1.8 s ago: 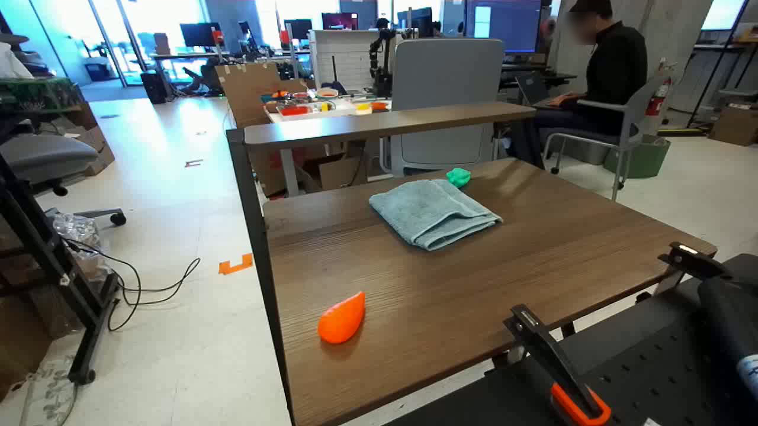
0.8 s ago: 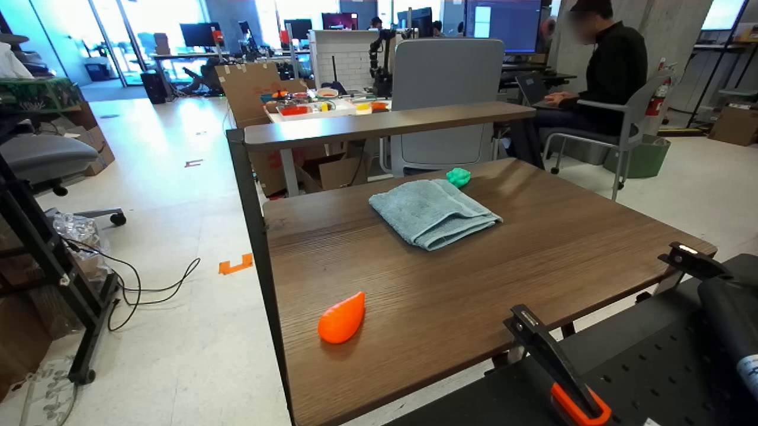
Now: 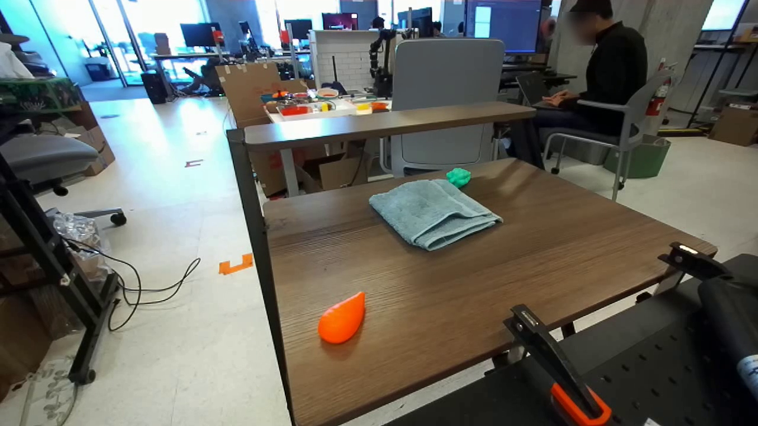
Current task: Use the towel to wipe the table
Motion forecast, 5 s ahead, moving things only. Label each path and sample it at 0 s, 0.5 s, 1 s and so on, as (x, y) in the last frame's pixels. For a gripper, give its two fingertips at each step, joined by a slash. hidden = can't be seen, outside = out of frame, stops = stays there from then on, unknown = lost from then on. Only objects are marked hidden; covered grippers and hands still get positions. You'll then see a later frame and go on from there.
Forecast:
folded blue towel: (434, 213) (434, 213) (434, 213) (434, 213) (434, 213) (434, 213) (434, 213) (433, 213) (429, 213) (400, 215) (344, 220)
gripper: outside (505, 46)/(435, 34) (482, 66)/(422, 53) (488, 105)/(430, 96) (475, 173)/(428, 165) (473, 191)/(431, 181) (472, 210)/(427, 196) (456, 210)/(413, 193) (455, 222)/(413, 207) (429, 229)/(389, 215) (360, 237)/(322, 218)

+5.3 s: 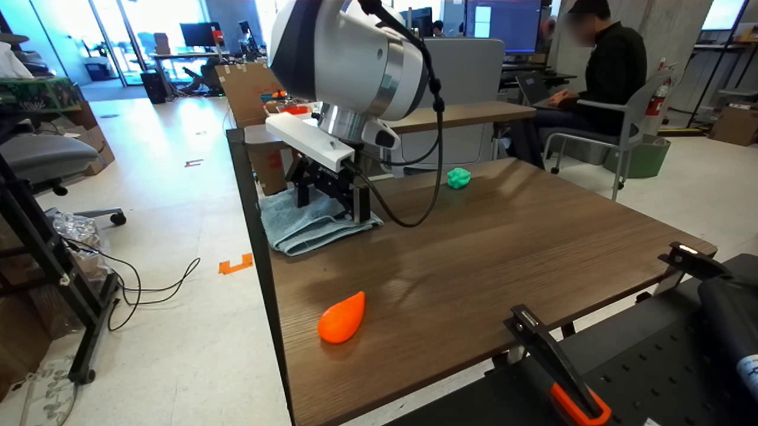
folded blue towel: (313, 219) (348, 223) (431, 246) (514, 274) (547, 266) (554, 243) (547, 236) (531, 234) (524, 223) (523, 212) (528, 198)
gripper: (337, 234)/(303, 211) (377, 233)/(335, 217) (469, 222)/(420, 217) (546, 255)/(491, 268) (573, 251)/(516, 269) (589, 211)/(533, 223) (585, 214)/(529, 224) (554, 236)/(501, 233) (550, 228)/(499, 225) (545, 218)/(499, 212) (550, 210)/(513, 200)

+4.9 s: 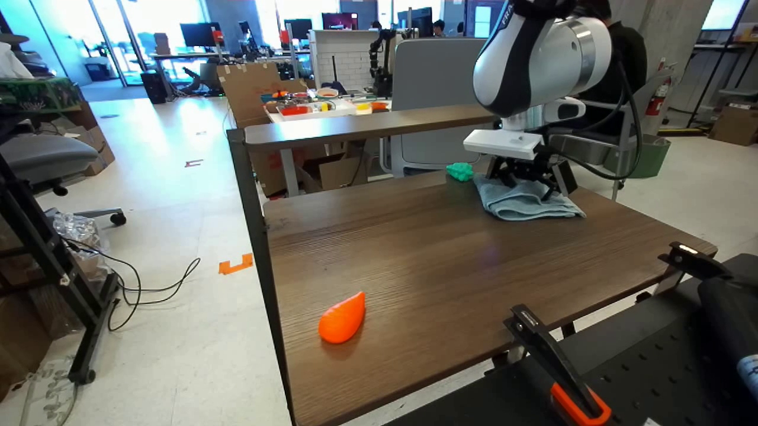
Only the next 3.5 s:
folded blue towel: (526, 198) (543, 203) (602, 224) (548, 237) (495, 250) (413, 254) (386, 233) (398, 231)
gripper: (549, 210)/(511, 201) (565, 210)/(523, 204) (630, 218)/(573, 220) (610, 223)/(554, 229) (521, 247)/(467, 247) (443, 259)/(393, 245) (414, 244)/(371, 223) (426, 237)/(382, 217)

